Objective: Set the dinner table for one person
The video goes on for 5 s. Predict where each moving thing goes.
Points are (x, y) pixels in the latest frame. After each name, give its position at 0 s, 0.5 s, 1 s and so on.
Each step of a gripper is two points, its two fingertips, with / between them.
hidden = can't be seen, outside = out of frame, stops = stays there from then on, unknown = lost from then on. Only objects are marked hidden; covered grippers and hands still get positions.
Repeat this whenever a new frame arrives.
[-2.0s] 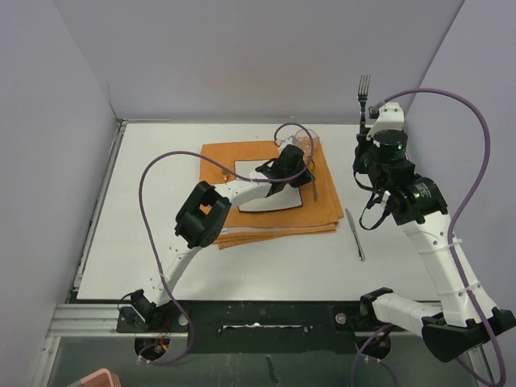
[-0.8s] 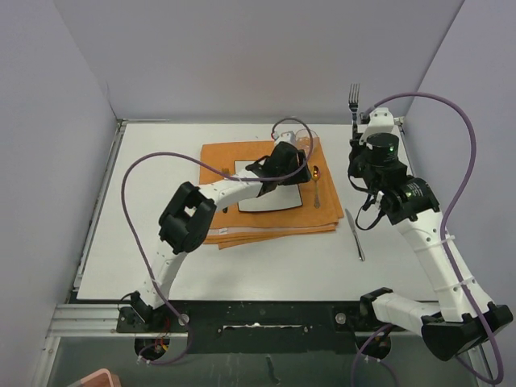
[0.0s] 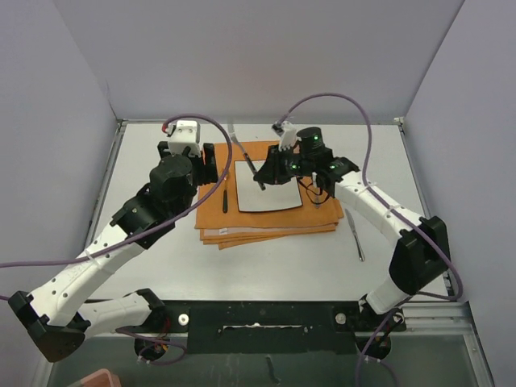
silver fork with dark handle: (245, 156) (232, 162) (236, 158) (241, 157) (242, 147) (239, 141) (235, 147) (231, 151) (230, 147) (224, 157) (214, 175)
robot's left gripper: (188, 154)/(212, 155) (190, 184)/(213, 182) (218, 174)/(234, 171) (229, 165)/(233, 164) (241, 169)/(239, 169) (242, 163)/(239, 165) (245, 154)/(243, 156) (246, 155)/(245, 156) (246, 150)/(246, 151) (243, 152)/(243, 153) (208, 155)/(211, 154)
robot's right gripper: (255, 177)/(258, 176) (246, 181)/(249, 180) (251, 182)/(253, 180) (257, 180)/(259, 178) (260, 168)/(262, 166) (254, 169)/(254, 168) (248, 179)/(248, 177) (246, 178)/(247, 176) (247, 171)/(248, 170) (257, 158)/(274, 149) (279, 147)/(303, 138)

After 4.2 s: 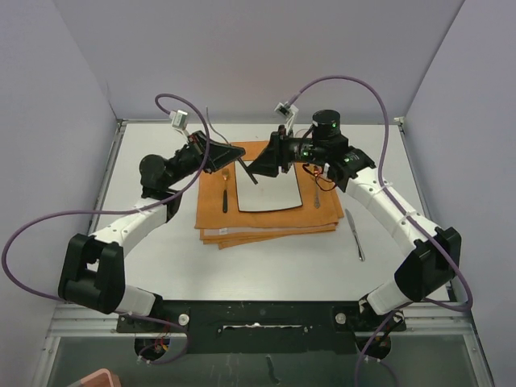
silver fork with dark handle: (230, 146) (220, 164) (210, 182) (202, 198) (212, 193) (215, 189) stops
robot's left gripper: (245, 150)/(244, 150) (236, 151)/(237, 151) (202, 185)/(205, 186) (203, 200)/(206, 200) (214, 192)/(218, 192) (214, 188)/(217, 188) (214, 189)/(218, 189) (216, 191)/(219, 191) (214, 191)/(220, 191) (208, 188)/(220, 188) (202, 184)/(209, 185)
robot's right gripper: (248, 168)/(254, 162) (269, 154)/(290, 145) (279, 149)/(304, 140) (277, 151)/(302, 141) (275, 154)/(300, 143) stops

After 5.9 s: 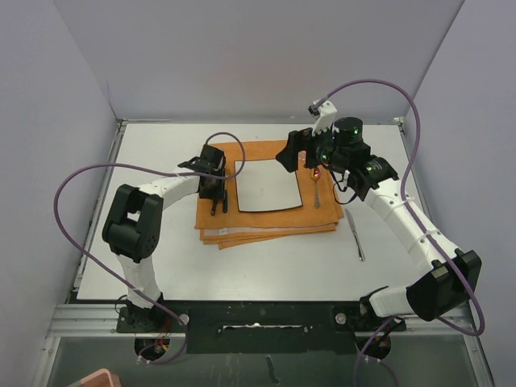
robot's left gripper: (213, 198)/(221, 198) (216, 199)/(218, 199) (214, 198)/(216, 198) (213, 198)/(215, 198) (213, 198)/(216, 198) (198, 176)/(217, 175) (199, 173)/(219, 173) (201, 175)/(221, 175) (230, 188)/(247, 190) (242, 195)/(260, 198) (239, 190)/(256, 193)
robot's right gripper: (277, 156)/(302, 146) (278, 156)/(303, 146) (278, 156)/(303, 146) (278, 155)/(303, 145) (277, 155)/(302, 145) (283, 154)/(307, 152) (328, 196)/(360, 196) (343, 237)/(373, 241) (340, 252)/(370, 260) (340, 249)/(365, 260) (338, 232)/(362, 245)

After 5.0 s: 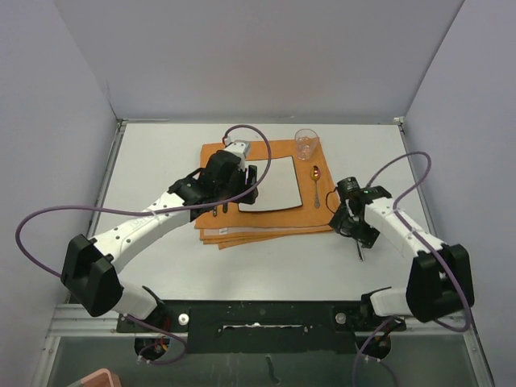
robot's left gripper: (239, 190)/(256, 193) (232, 191)/(250, 194) (258, 204)/(272, 209) (312, 230)/(322, 238) (342, 240)/(353, 242) (357, 238)/(369, 239) (346, 239)/(359, 240) (360, 246)/(368, 245) (359, 245)/(360, 245) (327, 234)/(328, 235) (249, 196)/(266, 199)
robot's right gripper: (339, 233)/(363, 246) (348, 227)/(374, 222) (341, 204)/(371, 201) (346, 188)/(380, 190) (334, 186)/(366, 185) (329, 182)/(360, 180) (323, 188)/(353, 185) (315, 192)/(343, 187) (321, 185)/(349, 180) (341, 193)/(362, 195) (353, 228)/(355, 228)

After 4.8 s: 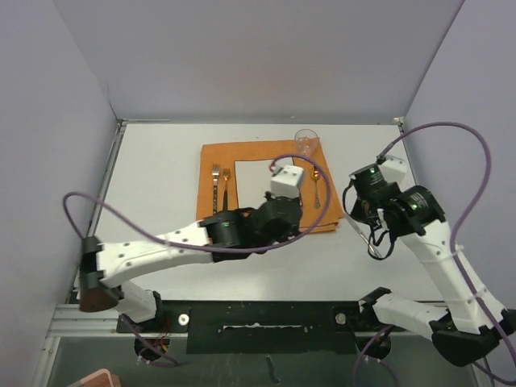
silver table knife: (364, 237) (364, 237) (364, 237) (364, 237) (364, 237) (364, 237) (364, 237) (364, 237) (364, 236) (364, 233) (371, 227)
robot's left gripper: (298, 210)/(301, 211) (191, 200)/(222, 204) (180, 192)/(211, 200) (179, 191)/(210, 199) (174, 185)/(207, 192) (179, 178)/(213, 187) (183, 171)/(218, 182) (186, 167)/(220, 178) stops
robot's right gripper: (359, 212)/(361, 213) (344, 237)/(346, 238) (356, 241)/(357, 242) (354, 220)/(368, 231) (358, 208)/(377, 202) (368, 227)/(381, 218) (365, 254)/(377, 243) (370, 254)/(379, 245) (369, 248)/(376, 240) (364, 240)/(369, 235) (364, 235)/(365, 233)

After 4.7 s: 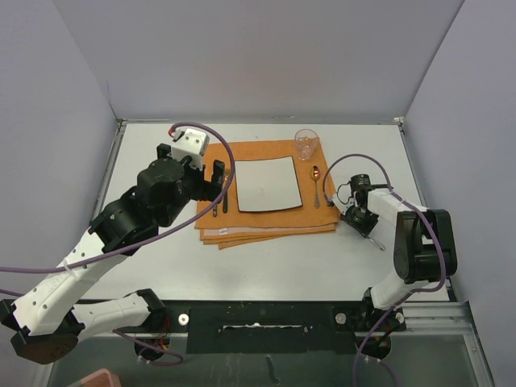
silver table knife: (364, 232) (374, 224) (380, 218) (380, 216) (380, 216) (384, 214) (386, 208) (376, 197) (360, 182) (352, 175) (351, 174)
robot's left gripper: (189, 164)/(224, 175) (186, 166)/(220, 176) (185, 166)/(220, 176) (188, 167)/(222, 176) (188, 167)/(222, 176) (186, 163)/(220, 173) (180, 160)/(215, 170) (178, 159)/(213, 169) (179, 159)/(215, 169) (181, 160)/(215, 170) (182, 163)/(216, 172)
robot's right gripper: (364, 238)/(365, 236) (367, 231)/(368, 229) (385, 222)/(387, 221) (375, 200)/(377, 199) (377, 219)/(387, 215) (381, 217)/(390, 212) (387, 209)/(388, 208) (370, 195)/(371, 195) (356, 183)/(357, 182) (351, 174)/(352, 173) (352, 158)/(354, 158)

